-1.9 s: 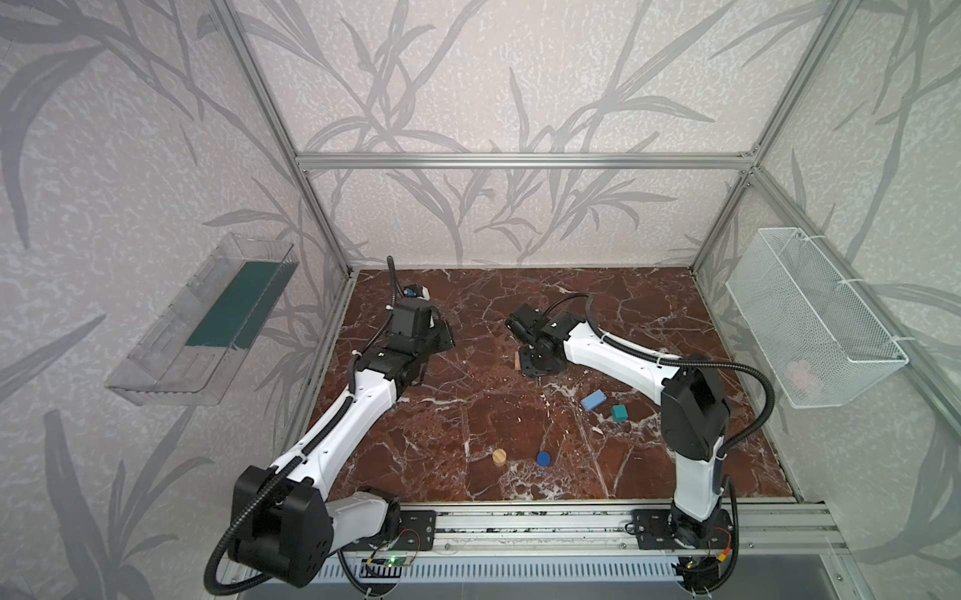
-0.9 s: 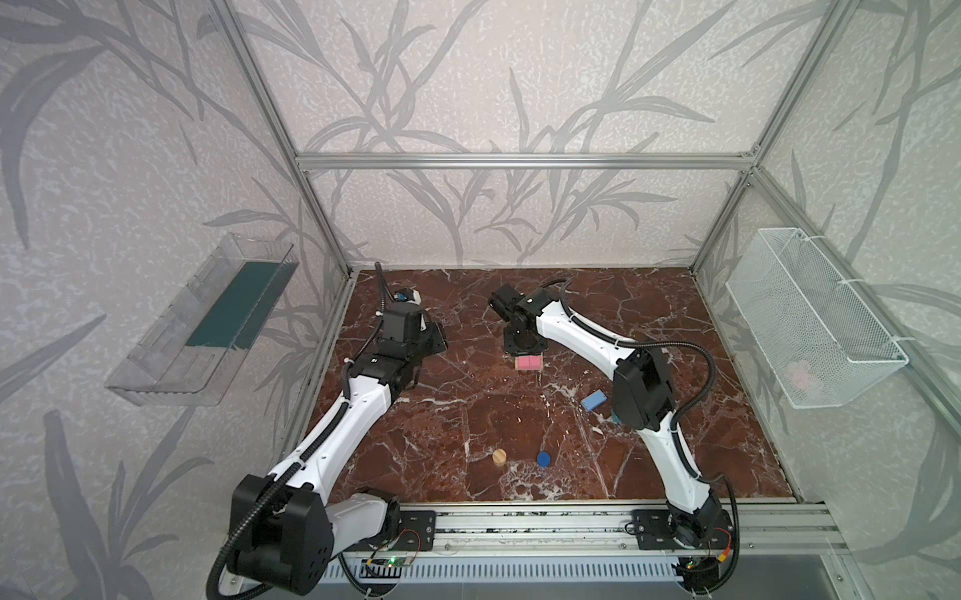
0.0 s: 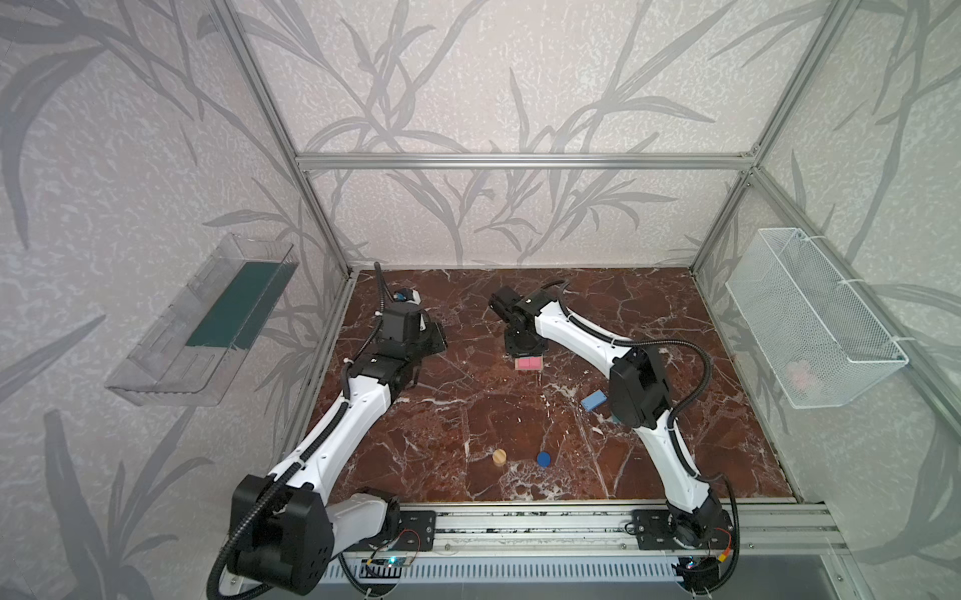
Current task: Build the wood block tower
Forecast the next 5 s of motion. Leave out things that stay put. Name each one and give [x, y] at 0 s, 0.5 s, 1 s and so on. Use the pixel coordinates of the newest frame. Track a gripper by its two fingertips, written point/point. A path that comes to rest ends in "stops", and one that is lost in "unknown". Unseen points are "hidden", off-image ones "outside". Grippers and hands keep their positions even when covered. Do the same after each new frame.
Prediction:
robot's right gripper: [519, 353]/[530, 352] [519, 354]/[530, 353] [519, 356]/[529, 355] [519, 356]/[529, 355] [518, 356]/[530, 355] [515, 356]/[532, 355] [510, 354]/[539, 352] [544, 347]/[575, 348] [594, 385]/[616, 386] [607, 407]/[631, 406] [608, 409]/[630, 409]

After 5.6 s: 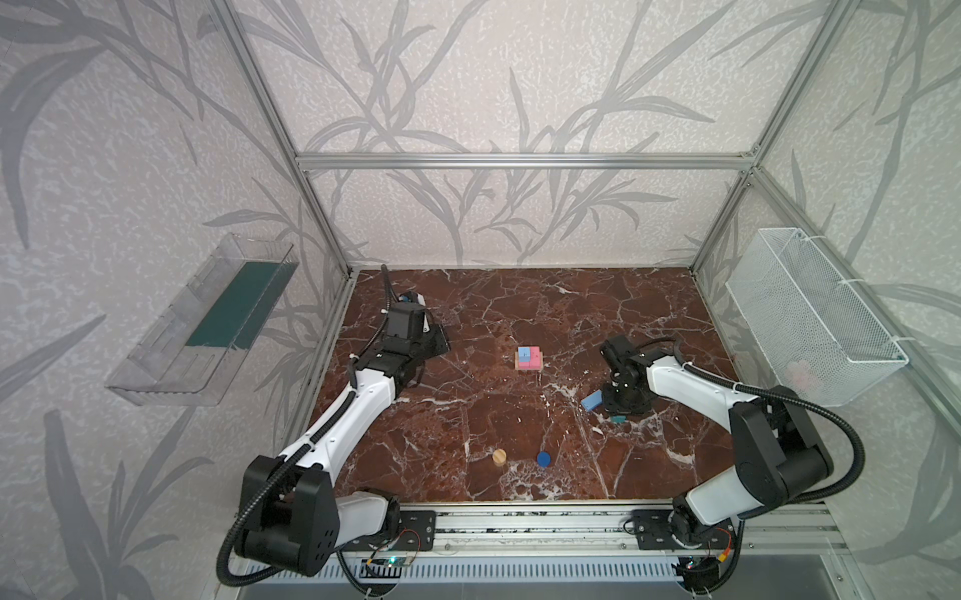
teal cube: [619, 412] [609, 397] [599, 382] [567, 363] [548, 354] [541, 354] stops
robot's right gripper: [610, 412]/[624, 412] [611, 410]/[622, 411] [593, 377]/[604, 378] [560, 358]/[571, 358] [541, 349]/[551, 349] [535, 351]/[544, 351] stops

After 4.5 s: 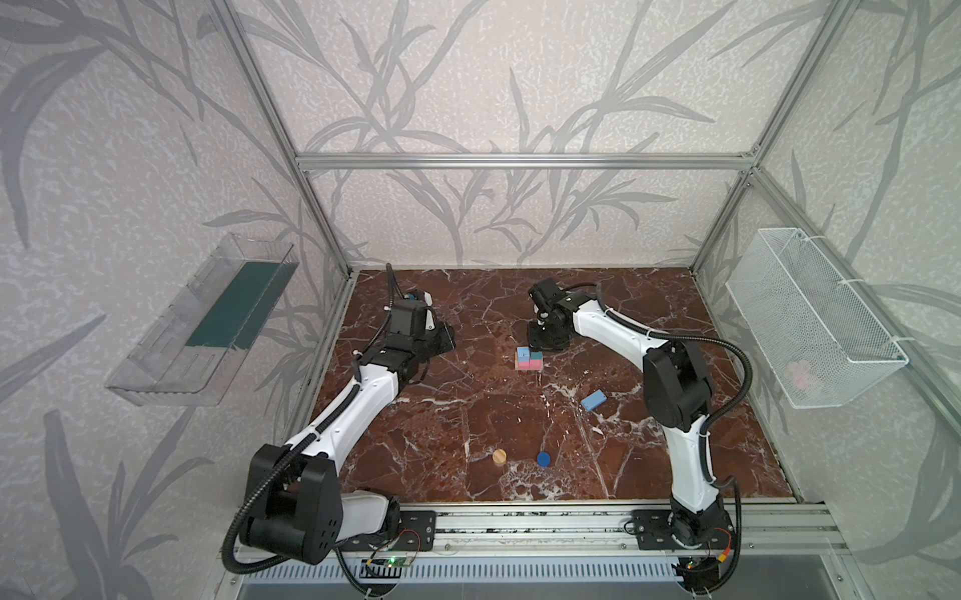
robot's left gripper: [450, 331]/[455, 329] [450, 331]/[455, 329] [452, 332]/[457, 330] [472, 331]/[482, 329] [484, 342]/[497, 340] [496, 352]/[509, 350] [511, 350]/[521, 348] [518, 353]/[527, 352] stops

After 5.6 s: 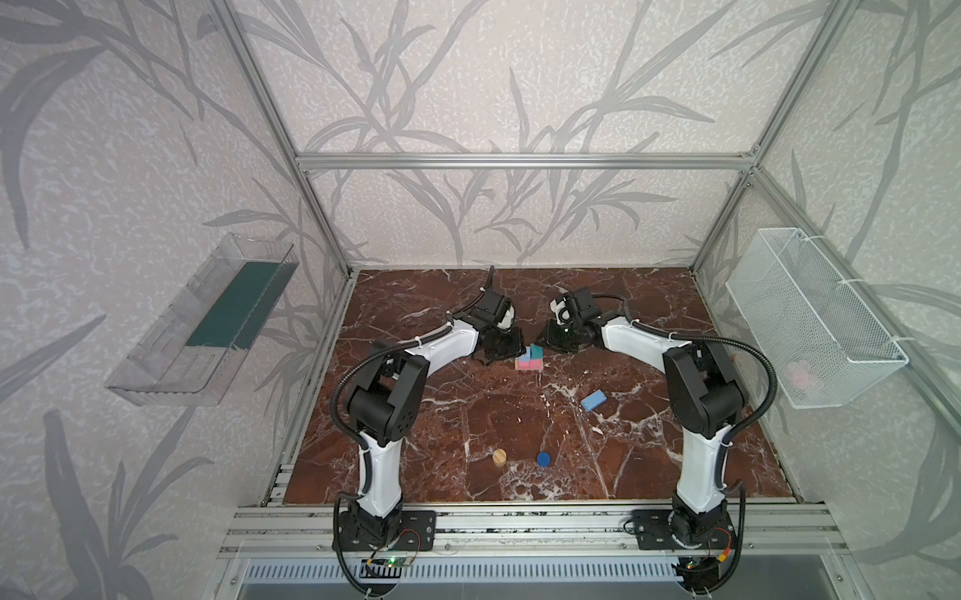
robot's left gripper: [524, 350]/[529, 349] [523, 350]/[529, 349] [523, 350]/[530, 348] [523, 350]/[530, 348] [522, 350]/[530, 348] [521, 348]/[532, 346] [520, 330]/[531, 328] [494, 327]/[507, 326] [473, 329]/[486, 328] stops
robot's right gripper: [534, 343]/[540, 345] [533, 344]/[539, 347] [533, 346]/[539, 348] [533, 346]/[541, 350] [533, 347]/[543, 350] [533, 347]/[548, 352] [538, 334]/[559, 340] [568, 360]/[599, 353] [578, 394]/[608, 383] [579, 404]/[608, 393] [579, 406]/[608, 393]

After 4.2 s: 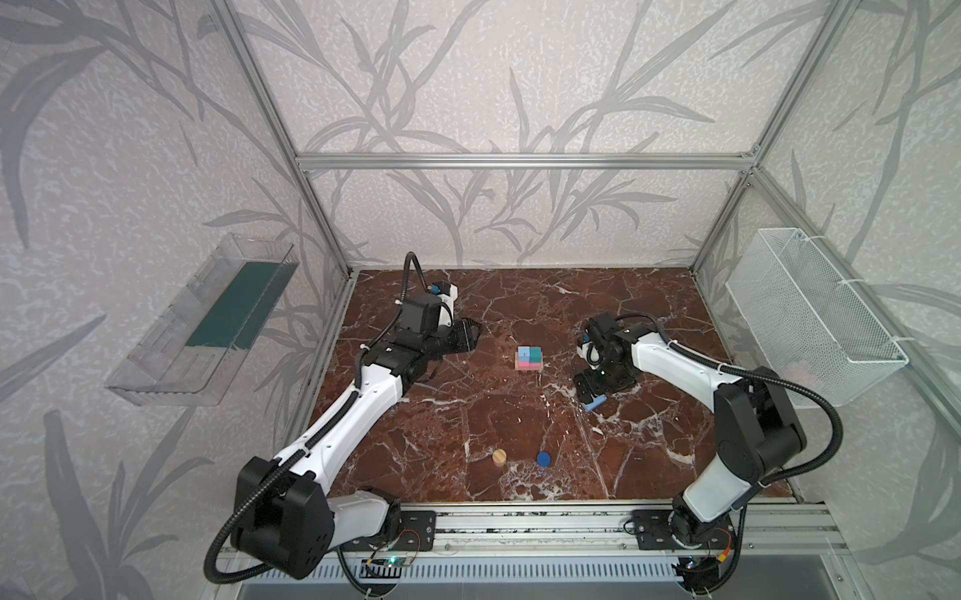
robot's right gripper: [579, 400]/[609, 389] [579, 404]/[608, 392] [577, 405]/[606, 393] [576, 410]/[601, 400] [574, 410]/[598, 402] [576, 408]/[598, 402] [574, 409]/[599, 402] [574, 409]/[598, 402] [575, 409]/[596, 403] [572, 399]/[594, 395] [544, 368]/[566, 365]

